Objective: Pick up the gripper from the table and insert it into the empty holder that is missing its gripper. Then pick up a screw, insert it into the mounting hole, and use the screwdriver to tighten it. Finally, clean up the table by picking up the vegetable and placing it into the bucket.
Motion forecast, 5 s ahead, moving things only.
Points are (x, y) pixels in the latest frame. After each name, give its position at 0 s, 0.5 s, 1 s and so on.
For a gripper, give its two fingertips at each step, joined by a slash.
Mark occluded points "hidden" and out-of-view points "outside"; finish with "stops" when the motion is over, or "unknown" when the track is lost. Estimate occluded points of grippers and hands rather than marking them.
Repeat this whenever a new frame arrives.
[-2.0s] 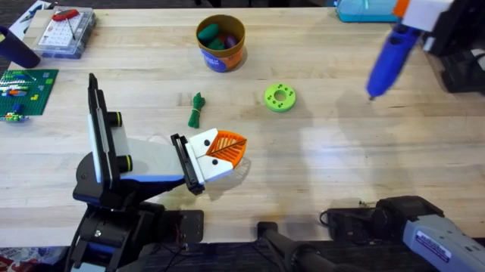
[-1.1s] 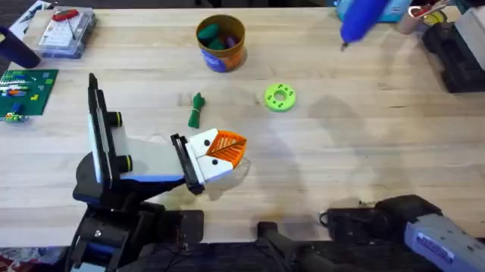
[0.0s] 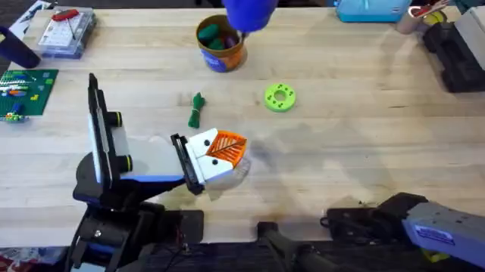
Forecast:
blue electric screwdriver: (250, 6) (229, 11) (214, 17) (211, 28) (207, 39) (203, 50) (198, 58) (194, 65) (191, 69) (190, 71) (189, 74)
robot's right gripper: outside outside outside outside (188, 31)/(187, 28) (181, 48)/(180, 46) (169, 63)/(168, 61) (167, 67)/(166, 65) (167, 69)/(166, 67) (168, 72)/(167, 70) (166, 75)/(166, 74)

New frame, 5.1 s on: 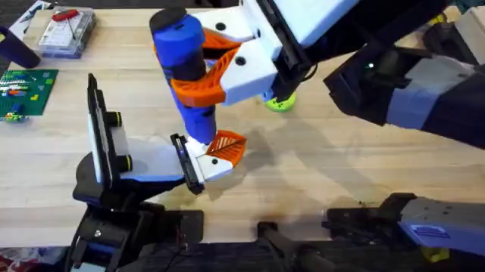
blue electric screwdriver: (189, 75) (189, 77) (190, 79) (190, 81) (193, 47) (232, 20) (254, 17) (324, 27) (345, 39) (344, 57) (339, 65)
robot's left gripper: (249, 142)/(249, 142) (249, 142)/(249, 142) (249, 142)/(249, 142) (249, 142)/(249, 142) (248, 141)/(248, 141) (248, 141)/(248, 141) (248, 141)/(248, 141) (248, 141)/(248, 141) (246, 137)/(246, 137) (245, 136)/(245, 136) (238, 123)/(254, 149)
robot's right gripper: (166, 75)/(166, 74) (168, 79)/(167, 77) (168, 80)/(168, 78) (169, 81)/(168, 79) outside outside outside outside (332, 26)/(332, 25) (328, 55)/(328, 54) (326, 72)/(330, 45)

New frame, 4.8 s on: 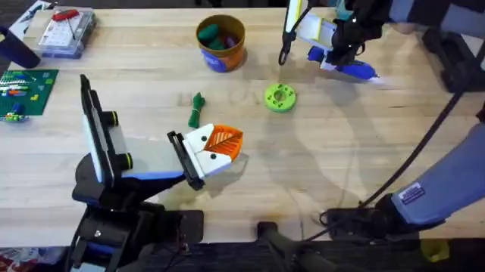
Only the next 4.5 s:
robot's left gripper: (245, 136)/(245, 136) (233, 116)/(257, 153) (201, 99)/(235, 121) (167, 79)/(206, 83) (164, 91)/(199, 93) (176, 108)/(206, 109) stops
robot's right gripper: (327, 61)/(327, 58) (325, 74)/(331, 43) (320, 40)/(349, 7) outside (367, 24)/(424, 3) (342, 64)/(386, 49) stops

